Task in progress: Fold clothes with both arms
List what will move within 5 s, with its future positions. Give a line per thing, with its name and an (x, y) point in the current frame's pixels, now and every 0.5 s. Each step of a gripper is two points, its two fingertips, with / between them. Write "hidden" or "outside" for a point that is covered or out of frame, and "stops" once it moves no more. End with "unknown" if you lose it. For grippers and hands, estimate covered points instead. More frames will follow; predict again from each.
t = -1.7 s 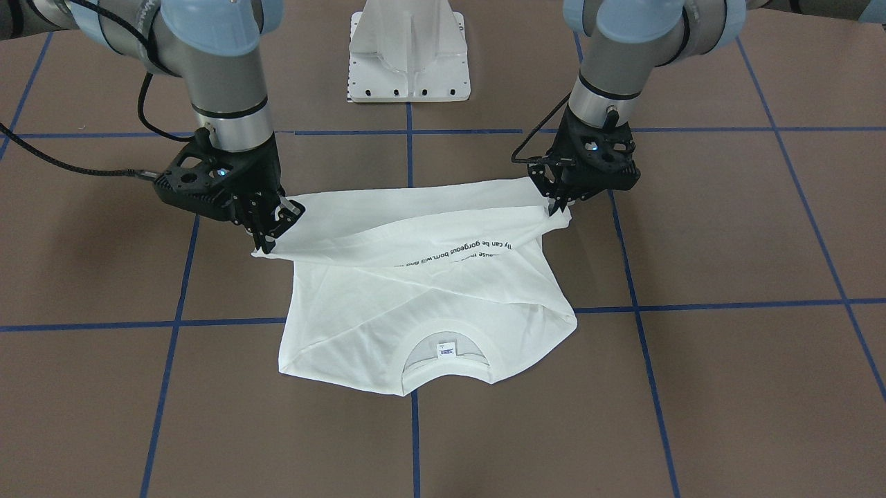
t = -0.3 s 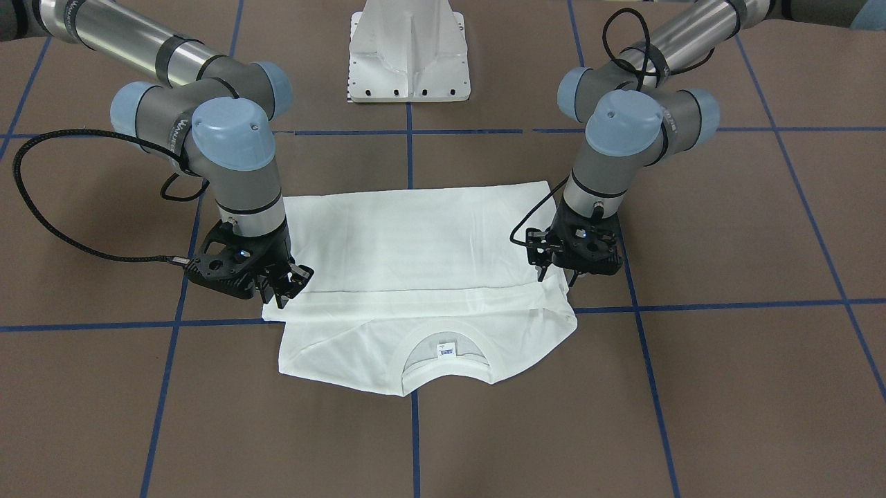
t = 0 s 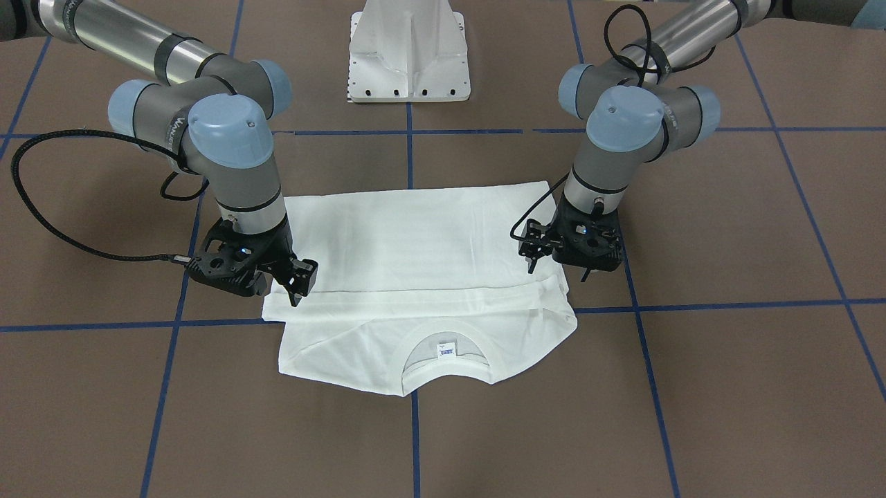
robot's left gripper: (578, 279)/(533, 271) (569, 270)/(522, 262) (585, 293)/(536, 288) (602, 326)/(551, 324) (615, 362)/(561, 362) (615, 338)/(559, 332) (623, 253)/(571, 240) (594, 210)/(548, 199) (564, 210)/(527, 201) (559, 204)/(522, 195) (555, 200)/(523, 192)
robot's right gripper: (293, 302)/(264, 293) (305, 299)/(255, 284) (307, 297)/(257, 282) (307, 296)/(256, 281) (307, 296)/(256, 281) (308, 296)/(257, 281) (311, 291)/(260, 277) stops

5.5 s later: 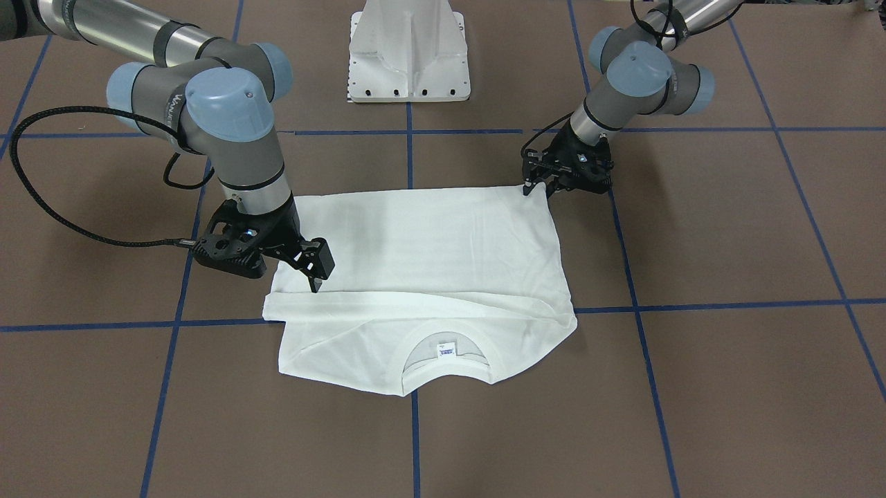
white T-shirt: (422, 282) (443, 286) (465, 289) (497, 317) (523, 349) (523, 349) (523, 349) (523, 349) (523, 349) (514, 342) (493, 326)
robot's left gripper: (540, 195)/(524, 191) (537, 179)/(535, 179) (603, 231)/(601, 231) (667, 352)/(665, 351) (699, 419)/(674, 412) (720, 384)/(659, 364) (720, 375)/(660, 355) (718, 367)/(659, 347) stops
robot's right gripper: (315, 288)/(263, 275) (316, 288)/(265, 274) (318, 286)/(267, 273) (326, 282)/(275, 269) (340, 281)/(289, 269) (398, 294)/(353, 276) (411, 279)/(374, 257) (406, 274)/(373, 253) (406, 272)/(374, 251) (404, 269)/(378, 253) (399, 264)/(389, 257)

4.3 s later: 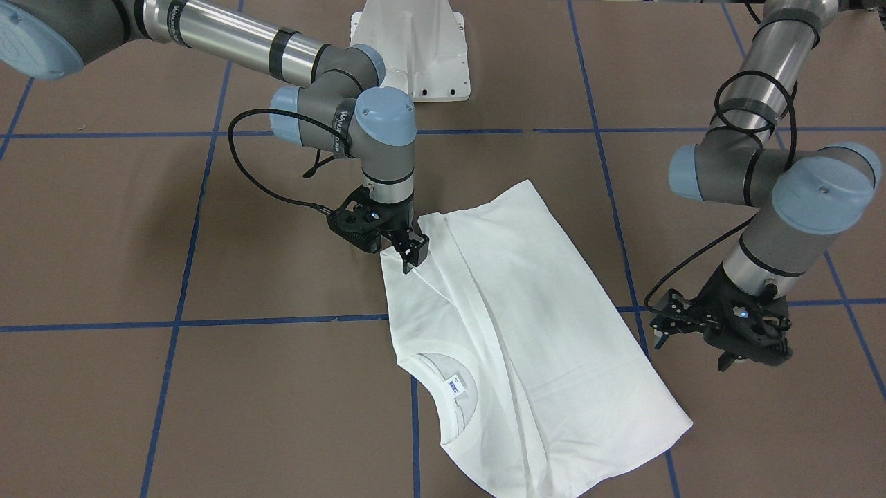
white T-shirt: (523, 349) (502, 333) (481, 318) (459, 302) (434, 273) stops
robot's left gripper: (717, 366)/(658, 345) (717, 366)/(658, 345) (716, 365)/(658, 345) (712, 364)/(654, 345) (711, 363)/(653, 344) (711, 360)/(653, 341) (707, 354)/(650, 334) (707, 348)/(651, 328) stops
robot's right gripper: (406, 271)/(375, 251) (401, 266)/(385, 256) (391, 258)/(388, 256) (360, 201)/(357, 200) (347, 153)/(344, 151) (345, 163)/(315, 153) (367, 217)/(318, 203) (419, 276)/(370, 263) (438, 297)/(390, 281) (417, 316)/(369, 302) (402, 327)/(354, 314)

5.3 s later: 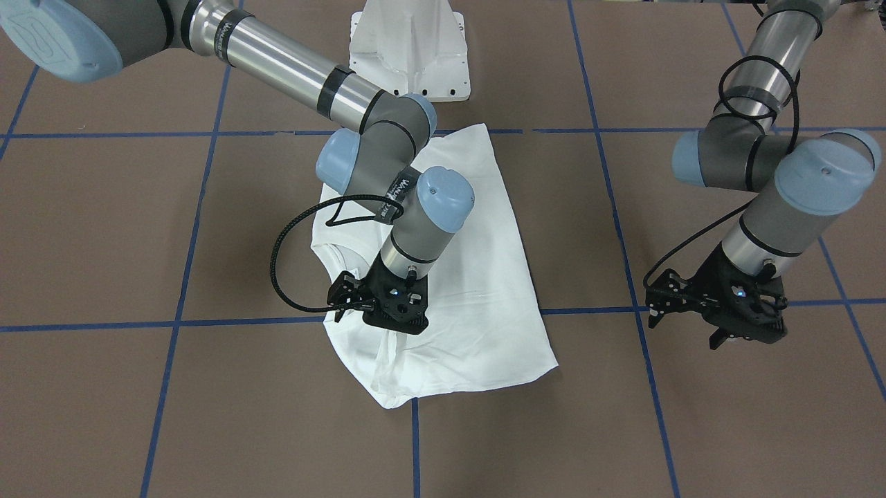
robot's left gripper: (708, 344)/(652, 325) (708, 344)/(652, 325) (708, 344)/(652, 325) (708, 344)/(652, 324) (708, 344)/(652, 324) (708, 344)/(652, 324) (707, 344)/(651, 324) (695, 336)/(640, 318) (625, 260)/(577, 243) (564, 174)/(522, 159) (521, 137)/(483, 132)
robot's right gripper: (387, 330)/(339, 319) (314, 329)/(262, 325) (308, 309)/(252, 308) (367, 260)/(316, 255) (390, 227)/(344, 221) (377, 215)/(332, 206) (313, 183)/(267, 175) (304, 173)/(256, 167) (321, 166)/(273, 164) stops

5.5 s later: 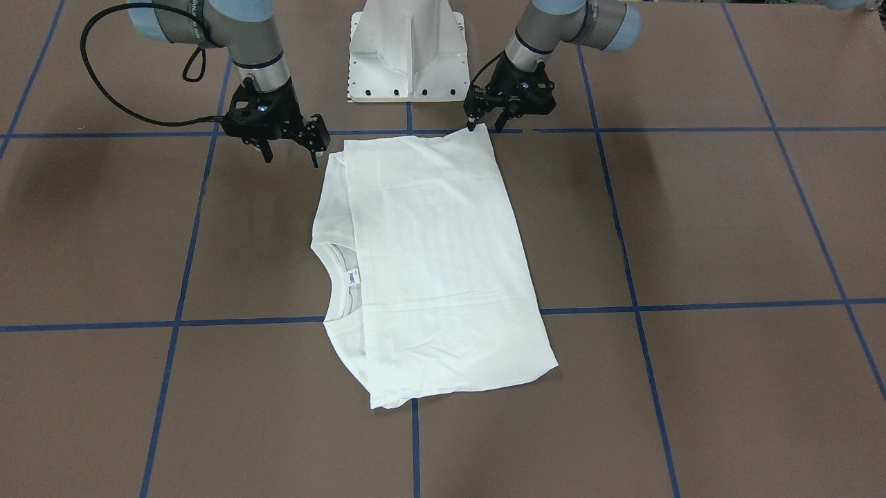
robot's left gripper: (498, 129)/(469, 128) (485, 129)/(463, 128) (485, 133)/(466, 133) (488, 136)/(468, 136) (477, 136)/(477, 136) (475, 134)/(475, 134) stops
robot's right gripper: (316, 166)/(272, 162) (316, 166)/(272, 162) (317, 166)/(272, 162) (317, 165)/(272, 161) (318, 164)/(274, 159) (339, 154)/(303, 139) (357, 156)/(325, 138) (361, 163)/(330, 146) (360, 165)/(332, 149) (357, 165)/(334, 152) (353, 163)/(342, 157)

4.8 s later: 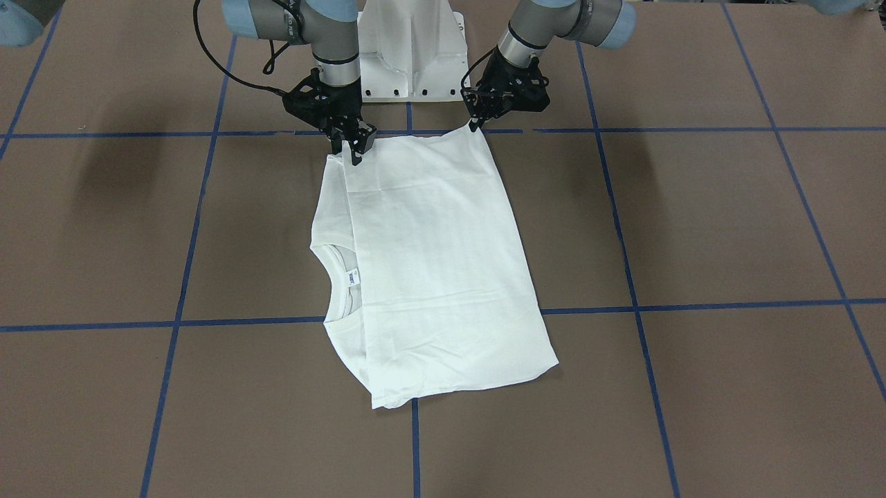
white T-shirt: (431, 268) (431, 268) (431, 267) (431, 267) (431, 267) (431, 267) (431, 267) (428, 264) (423, 253) (418, 238) (413, 224)
robot's left gripper: (474, 130)/(473, 130) (473, 128)/(472, 128) (472, 128)/(472, 128) (472, 128)/(472, 128) (472, 128)/(472, 128) (472, 127)/(471, 127) (472, 127)/(471, 127) (471, 123)/(471, 123) (471, 118)/(470, 118) (470, 111)/(469, 111) (467, 70)/(467, 70)
robot's right gripper: (356, 164)/(337, 154) (349, 160)/(348, 160) (346, 163)/(344, 162) (352, 171)/(324, 155) (353, 170)/(319, 151) (354, 168)/(320, 150) (350, 169)/(325, 156) (345, 170)/(330, 162) (341, 167)/(337, 165) (341, 153)/(338, 152) (322, 103)/(318, 101)

